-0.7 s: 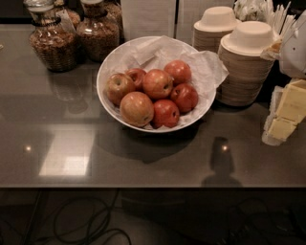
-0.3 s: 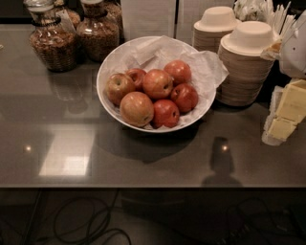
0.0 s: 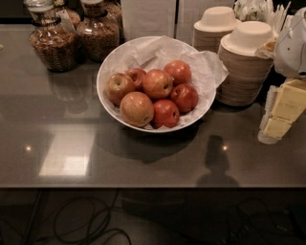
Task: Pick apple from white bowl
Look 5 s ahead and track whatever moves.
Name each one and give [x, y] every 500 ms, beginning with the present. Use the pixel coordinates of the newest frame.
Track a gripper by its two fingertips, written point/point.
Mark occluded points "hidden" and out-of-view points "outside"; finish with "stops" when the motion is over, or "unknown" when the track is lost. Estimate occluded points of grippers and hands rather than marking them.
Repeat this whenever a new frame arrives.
robot gripper: [266, 141]/[256, 54] [246, 130]/[228, 45] [242, 127]/[219, 41] [231, 122]/[213, 40] [211, 112]/[196, 38] [188, 104]/[173, 38] [177, 105]/[162, 43] [172, 107]/[156, 47] [170, 107]/[153, 58] [168, 107]/[152, 68] [167, 105]/[151, 69]

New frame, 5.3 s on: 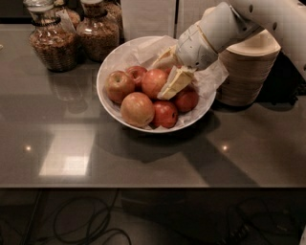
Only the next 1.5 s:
large red-yellow apple: [156, 84] [158, 83] [162, 79] [164, 72]
small red apple: [176, 77] [176, 77] [176, 76] [165, 84]
robot gripper: [161, 97]/[150, 68] [162, 97]/[153, 67] [166, 93]/[158, 60] [171, 88]/[159, 51]

